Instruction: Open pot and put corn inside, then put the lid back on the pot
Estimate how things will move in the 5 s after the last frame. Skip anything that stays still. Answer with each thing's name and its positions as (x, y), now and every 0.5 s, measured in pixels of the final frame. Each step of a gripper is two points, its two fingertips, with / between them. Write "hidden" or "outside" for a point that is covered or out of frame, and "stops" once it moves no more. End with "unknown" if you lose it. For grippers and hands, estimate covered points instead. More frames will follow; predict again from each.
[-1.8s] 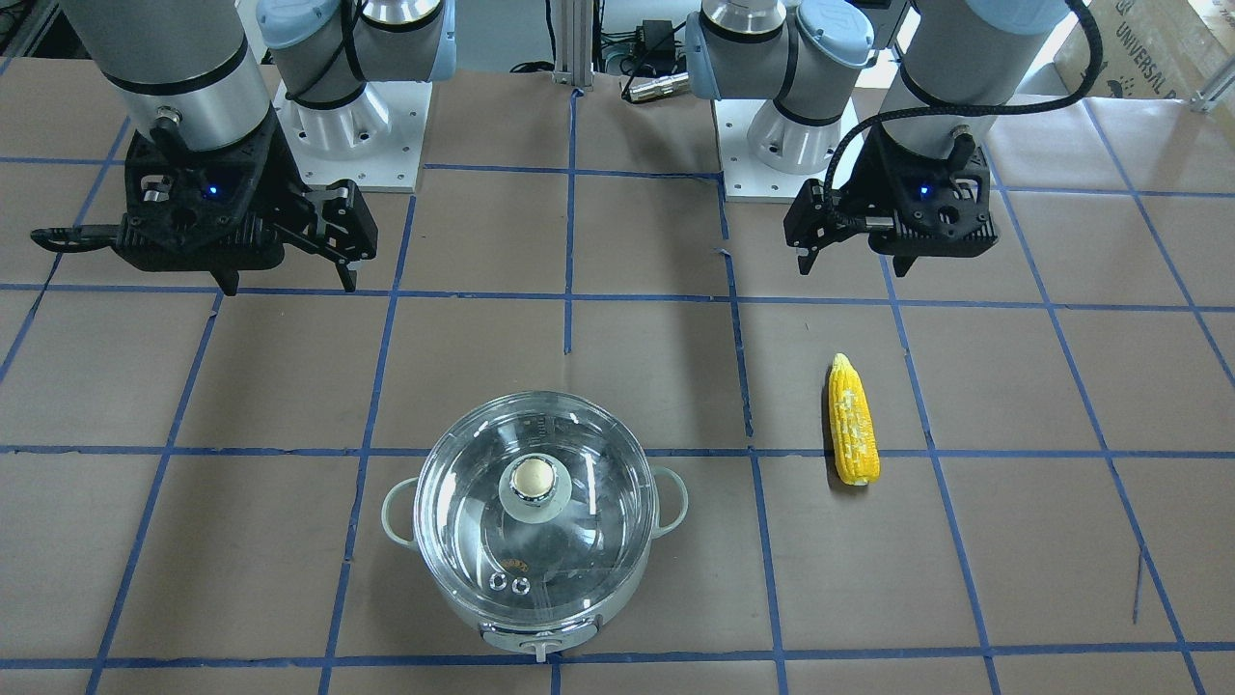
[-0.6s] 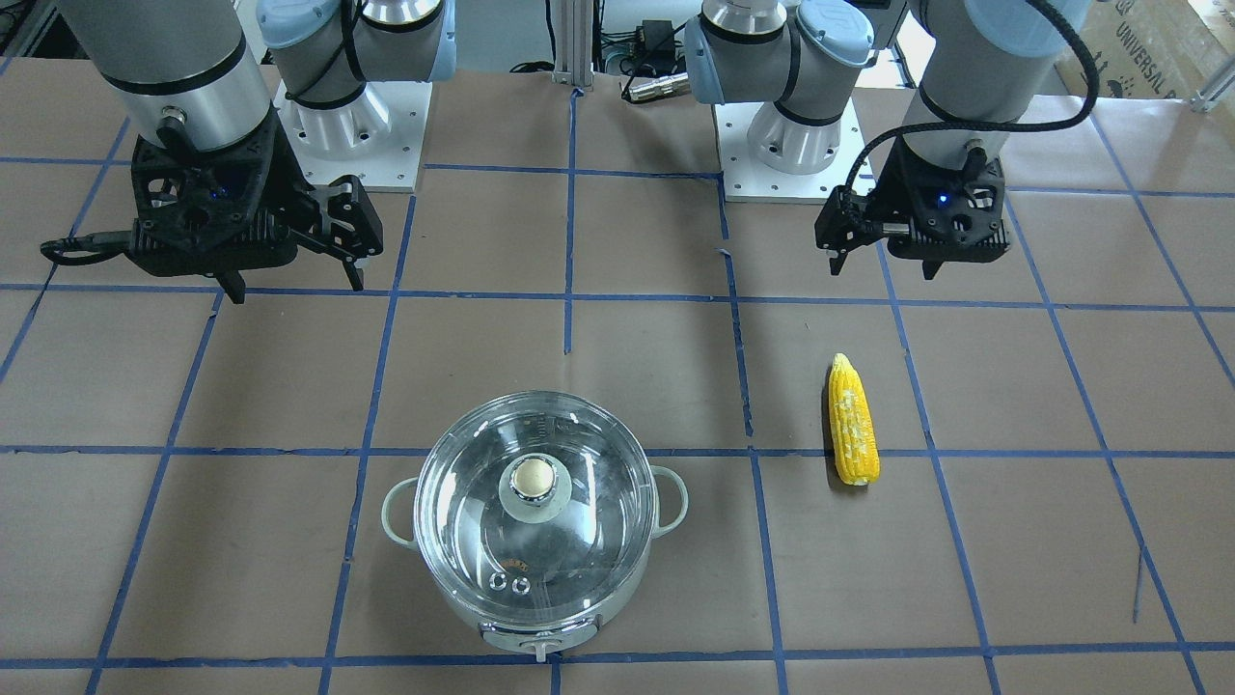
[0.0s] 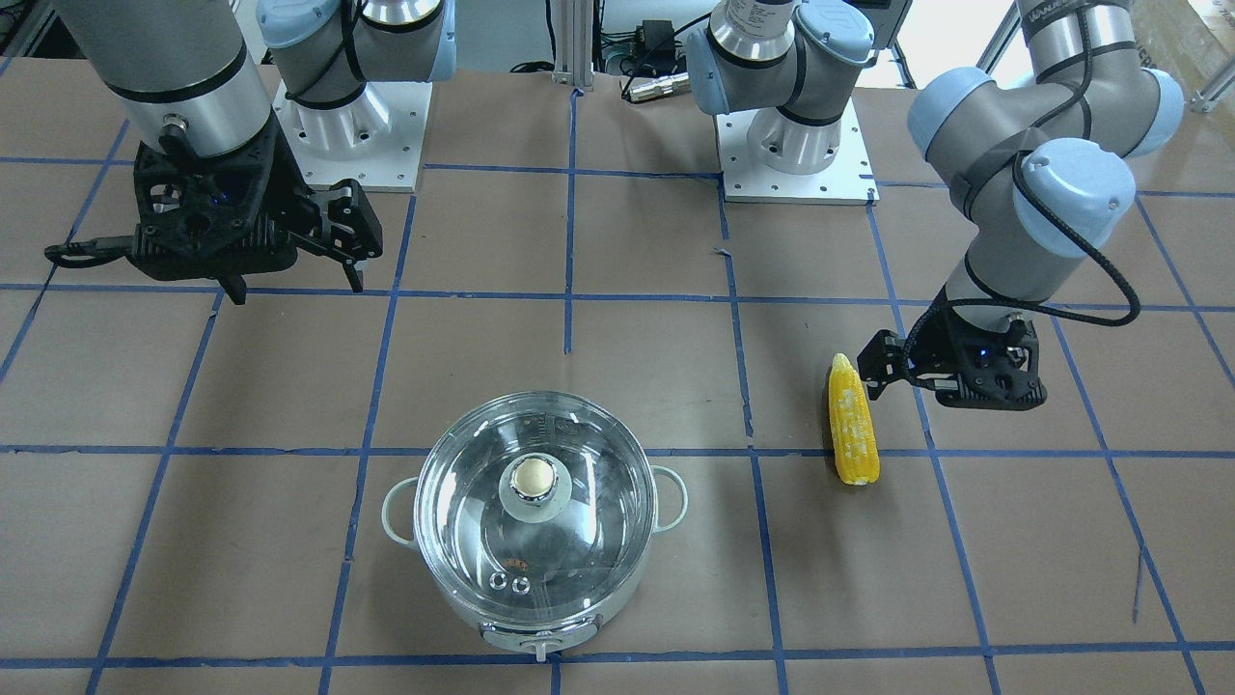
glass pot lid: (535, 498) (535, 498) (535, 498) (535, 498) (535, 498) (535, 498) (535, 498) (527, 499) (457, 512) (387, 524) (307, 536)
yellow corn cob: (851, 419) (851, 419) (851, 419) (862, 411) (876, 401) (891, 381) (908, 341) (919, 306) (885, 310) (850, 315) (782, 339)
robot's left gripper: (950, 395)/(874, 392) (907, 416)/(838, 411) (890, 424)/(824, 419) (879, 436)/(825, 432) (866, 437)/(841, 436) (909, 402)/(893, 402) (949, 337)/(932, 336) (931, 327)/(914, 328) (874, 326)/(857, 327) (850, 339)/(835, 340) (826, 349)/(811, 351)
robot's right gripper: (357, 290)/(251, 301) (371, 327)/(267, 335) (452, 429)/(346, 432) (577, 508)/(481, 506) (586, 512)/(494, 508) (579, 492)/(492, 487) (576, 490)/(493, 485) (571, 489)/(503, 486) (558, 490)/(509, 489) (488, 495)/(434, 495) (268, 522)/(208, 523)

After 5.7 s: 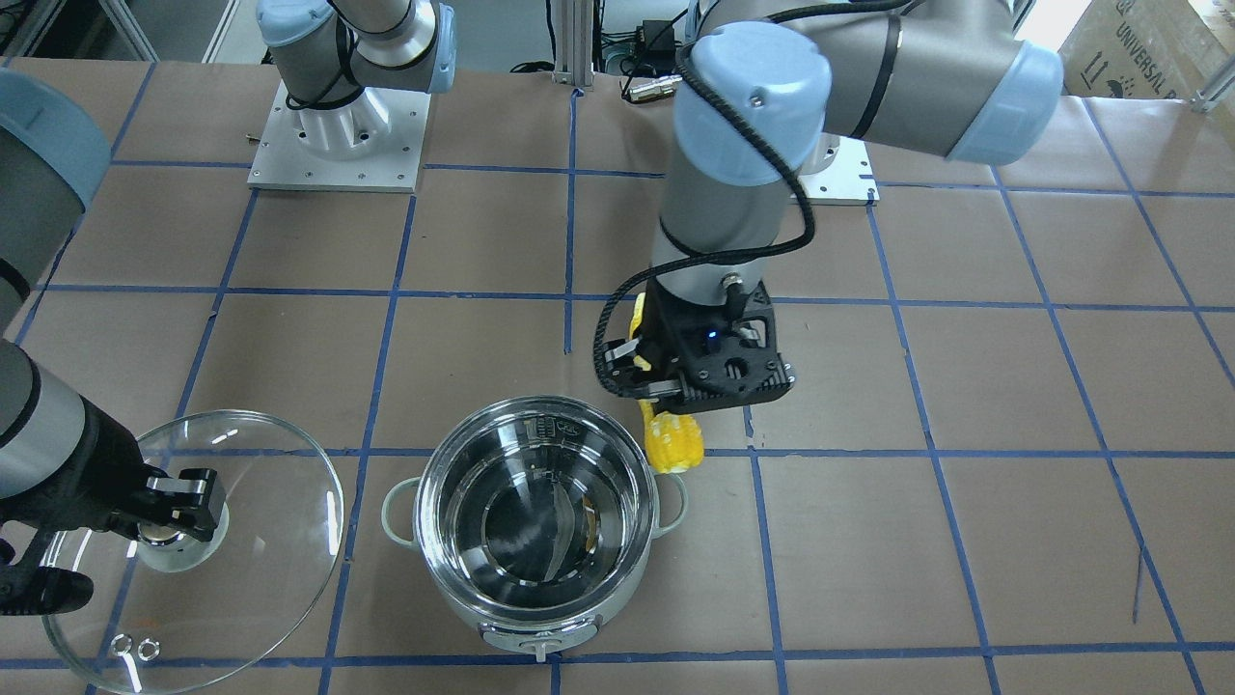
glass pot lid: (193, 552) (193, 552) (193, 552) (193, 552) (199, 549) (249, 539) (381, 522) (472, 510) (496, 506) (519, 502) (535, 500)
yellow corn cob: (664, 386) (609, 449) (557, 508) (551, 513) (545, 518) stops
robot's left gripper: (685, 404)/(670, 407) (602, 481)/(586, 483) (574, 524)/(559, 526) (573, 530)/(537, 535) (612, 522)/(524, 535) (719, 525)/(626, 533) (879, 470)/(785, 469) (937, 344)/(845, 341) (932, 315)/(840, 312) (922, 289)/(834, 287) (917, 268)/(831, 268)
robot's right gripper: (209, 532)/(150, 532) (209, 532)/(149, 532) (209, 532)/(149, 532) (210, 531)/(151, 531) (210, 530)/(150, 530) (261, 517)/(200, 516) (440, 489)/(384, 490) (523, 492)/(471, 493) (548, 496)/(499, 497) (556, 489)/(507, 491) (561, 487)/(512, 489)

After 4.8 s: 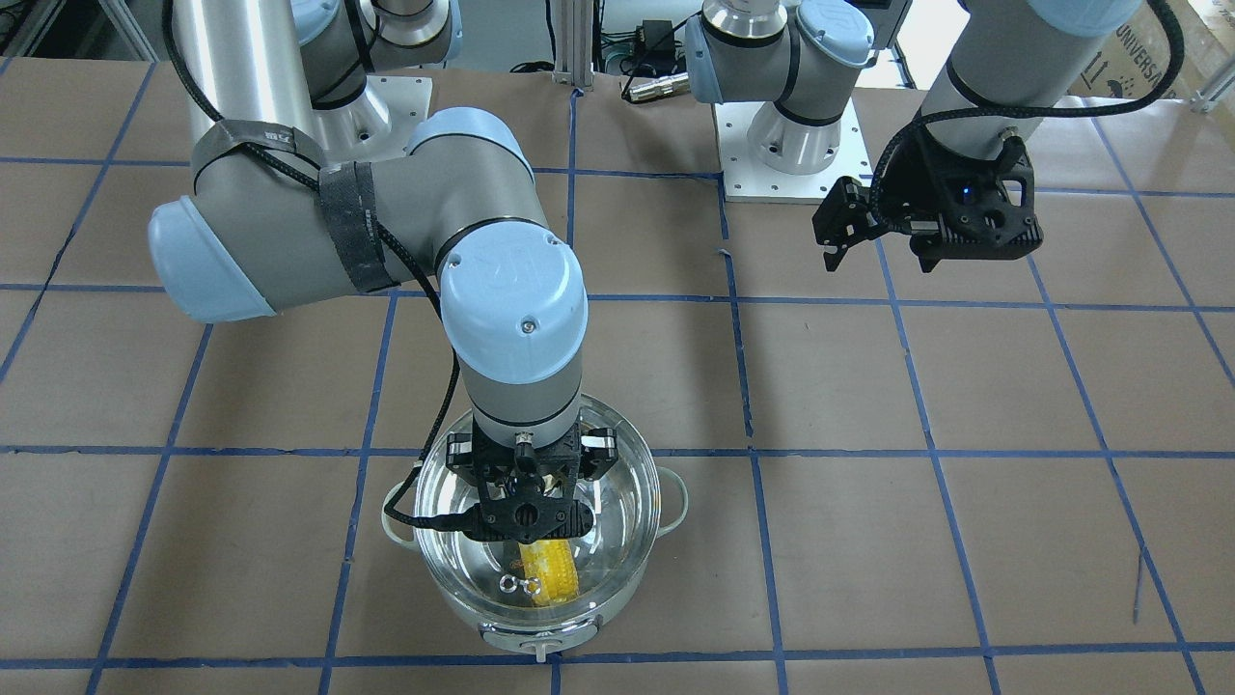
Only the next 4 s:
robot's right gripper: (562, 486)/(513, 487) (559, 489)/(510, 491) (559, 488)/(511, 490) (559, 489)/(507, 491) (565, 494)/(483, 498) (444, 538)/(356, 546) (306, 407)/(196, 421) (317, 301)/(213, 312) (325, 292)/(219, 304)

